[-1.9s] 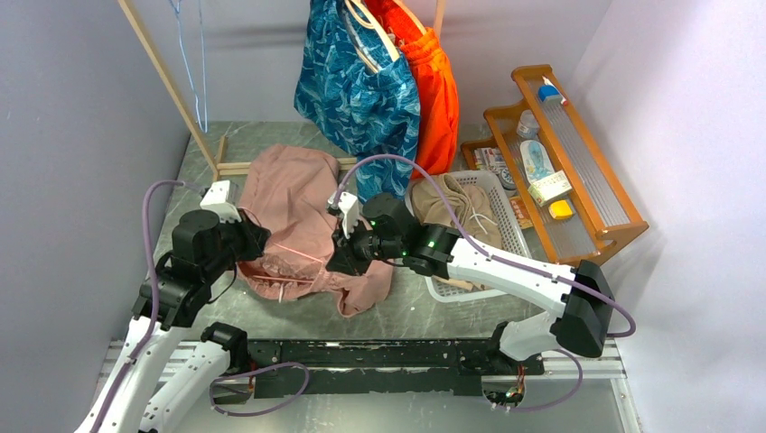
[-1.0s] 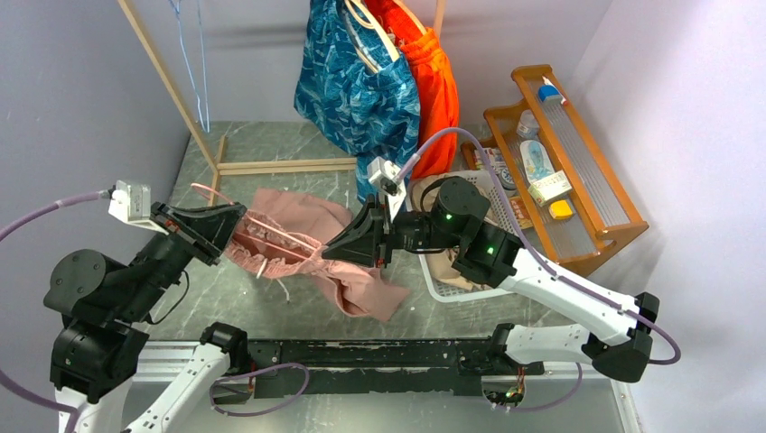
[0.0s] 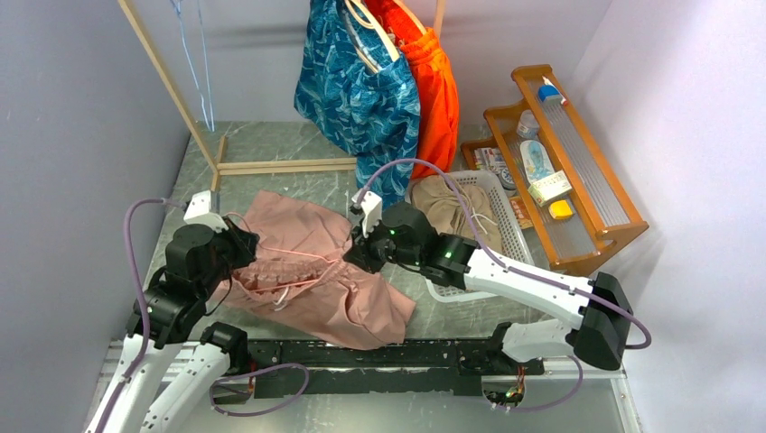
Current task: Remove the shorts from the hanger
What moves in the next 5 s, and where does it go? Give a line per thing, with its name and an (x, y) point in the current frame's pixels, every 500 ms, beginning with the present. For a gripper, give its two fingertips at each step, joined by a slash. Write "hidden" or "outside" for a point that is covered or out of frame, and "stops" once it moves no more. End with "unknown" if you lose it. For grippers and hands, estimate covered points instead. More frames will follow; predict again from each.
pink wire hanger: (278, 260) (281, 255) (284, 251) (289, 248) (298, 251) (301, 249) (303, 246) (314, 224) (329, 179) (312, 115) (278, 80)
robot's left gripper: (255, 234)/(256, 234) (237, 232)/(238, 232) (242, 229)/(243, 229) (254, 220)/(255, 220) (272, 220)/(273, 220) (277, 216)/(277, 216) (274, 218)/(280, 218) (253, 225)/(281, 223) (234, 230)/(267, 224) (230, 232)/(267, 224) (227, 231)/(265, 225)
robot's right gripper: (345, 256)/(347, 254) (360, 260)/(362, 259) (355, 255)/(359, 252) (383, 228)/(407, 208) (363, 248)/(374, 222) (359, 261)/(361, 256) (363, 255)/(363, 254) (371, 248)/(371, 247) (384, 220)/(384, 220) (359, 172)/(359, 172) (311, 146)/(312, 146)

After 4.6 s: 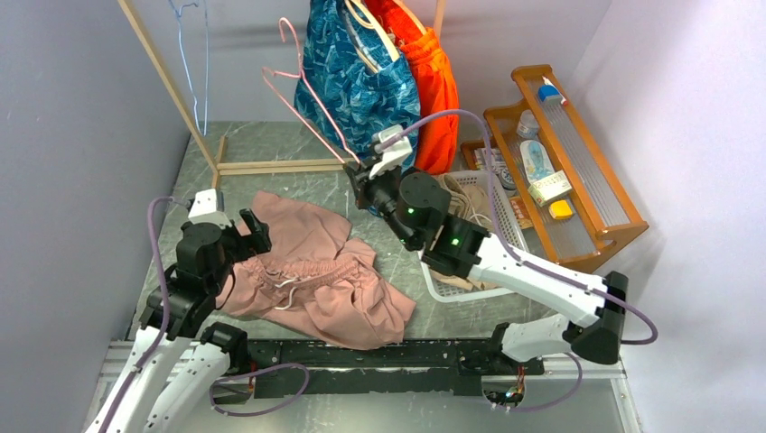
pink wire hanger: (306, 100) (271, 74) (235, 48) (241, 35) (250, 23) (251, 25) (243, 35) (240, 42) (235, 49) stops
robot's left gripper: (229, 232)/(266, 225) (224, 231)/(262, 224) (219, 231)/(257, 222) (222, 232)/(260, 223) (222, 232)/(260, 223) (225, 232)/(262, 224) (226, 232)/(263, 224) (226, 232)/(264, 224) (222, 233)/(260, 224) (212, 236)/(249, 222) (211, 236)/(248, 222)
robot's right gripper: (347, 162)/(348, 162) (297, 138)/(298, 138) (266, 123)/(266, 123) (263, 105)/(264, 105) (270, 88)/(271, 88) (279, 90)/(279, 90) (266, 111)/(271, 109) (257, 145)/(281, 131) (312, 235)/(332, 213) (315, 295)/(323, 261) (306, 293)/(313, 261)

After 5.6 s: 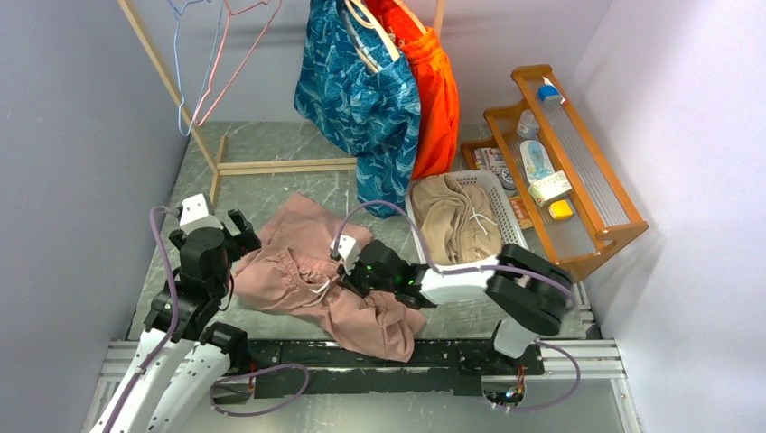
pink shorts: (326, 279) (350, 264) (355, 275) (366, 268) (408, 240) (443, 228) (449, 224) (455, 219) (456, 225) stops
robot's right gripper: (339, 279)/(339, 278) (356, 228)/(357, 226) (351, 248)/(352, 247) (369, 232)/(370, 231) (441, 197)/(443, 196) (479, 190)/(481, 190) (503, 176)/(506, 176) (489, 175)/(492, 176) (482, 203)/(484, 203) (475, 214)/(487, 218) (471, 187)/(497, 196)

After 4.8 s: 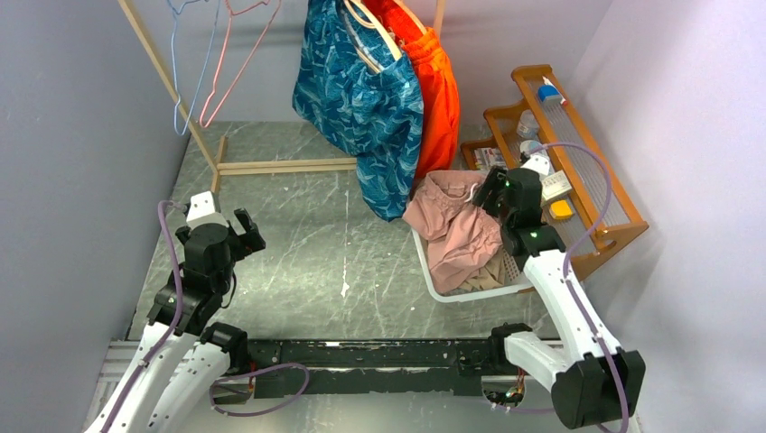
robot's right gripper: (480, 189)/(503, 197) (459, 195)/(478, 200) (453, 191)/(481, 196) (435, 224)/(468, 227) (443, 204)/(479, 210) (444, 192)/(478, 196) (438, 209)/(459, 213) (444, 189)/(475, 193) (420, 186)/(445, 180) (399, 136)/(435, 124) (388, 106)/(420, 94)

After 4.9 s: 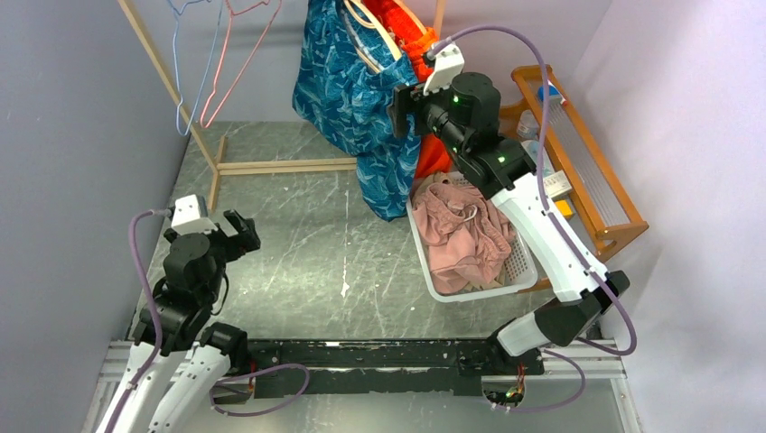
blue patterned shorts: (361, 100) (359, 100) (357, 100) (357, 100) (351, 100) (344, 100) stops
light wooden hanger: (370, 26) (367, 26) (366, 27) (365, 27) (360, 24) (354, 23) (353, 25) (355, 22) (354, 19) (354, 17) (352, 24)
robot's right gripper: (389, 107)/(423, 96) (377, 97)/(402, 85) (377, 86)/(384, 82) (374, 87)/(382, 84) (368, 82)/(375, 81) (363, 80)/(370, 78) (365, 85)/(372, 83) (365, 76)/(372, 75) stops

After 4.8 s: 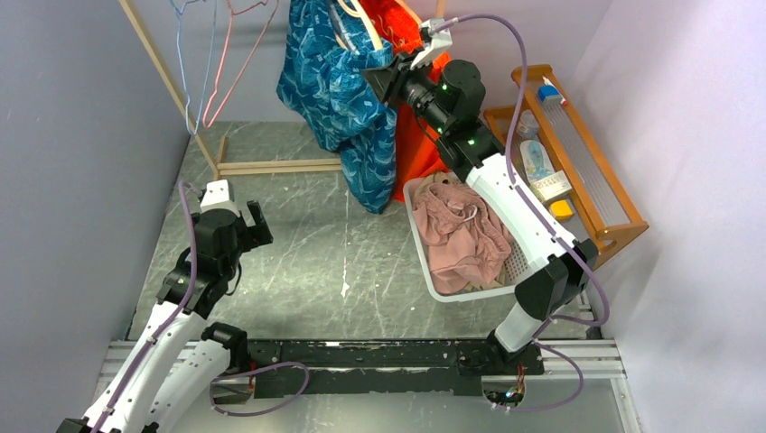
blue patterned shorts: (341, 96) (341, 106) (340, 116) (335, 143) (329, 174) (322, 205) (320, 213) stops
light wooden hanger: (354, 16) (350, 34) (346, 52) (333, 97) (318, 149) (303, 201) (298, 213) (296, 212) (297, 210) stops
robot's left gripper: (225, 228)/(263, 220) (225, 228)/(263, 220) (224, 228)/(262, 220) (222, 226)/(261, 219) (241, 220)/(276, 216) (268, 206)/(294, 207) (278, 210)/(295, 210) (264, 206)/(289, 202) (278, 201)/(295, 199) (287, 196)/(290, 196) (284, 195)/(296, 195)
robot's right gripper: (364, 70)/(371, 68) (365, 77)/(372, 75) (365, 101)/(371, 98) (378, 190)/(382, 186) (367, 247)/(370, 243) (346, 250)/(348, 247) stops

